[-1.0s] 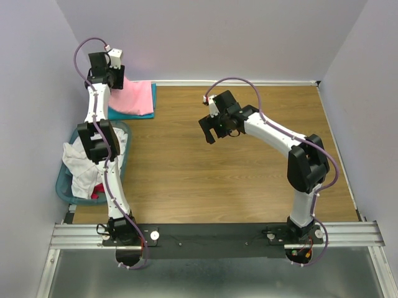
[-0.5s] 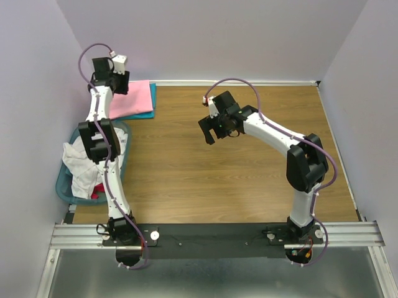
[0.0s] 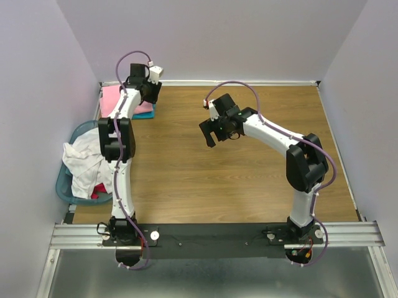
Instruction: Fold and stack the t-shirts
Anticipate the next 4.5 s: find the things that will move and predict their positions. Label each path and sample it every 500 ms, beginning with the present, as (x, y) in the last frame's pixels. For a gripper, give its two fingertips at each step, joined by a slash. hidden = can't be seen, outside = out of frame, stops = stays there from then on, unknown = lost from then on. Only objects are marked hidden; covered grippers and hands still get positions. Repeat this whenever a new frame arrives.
robot's left gripper: (148, 97)/(155, 100) (147, 95)/(152, 98) (149, 103)/(153, 109) (149, 107)/(153, 113) (149, 109)/(150, 110) (149, 108)/(149, 108) (147, 107)/(147, 107) (148, 115)/(150, 118) (148, 76)/(160, 88) (153, 106)/(168, 115)
robot's right gripper: (208, 145)/(224, 135) (209, 146)/(224, 136) (209, 146)/(224, 136) (208, 146)/(224, 137) (207, 147)/(223, 137) (207, 147)/(222, 138) (207, 147)/(222, 138) (207, 148)/(222, 139) (219, 136)/(235, 129) (267, 130)/(284, 133)

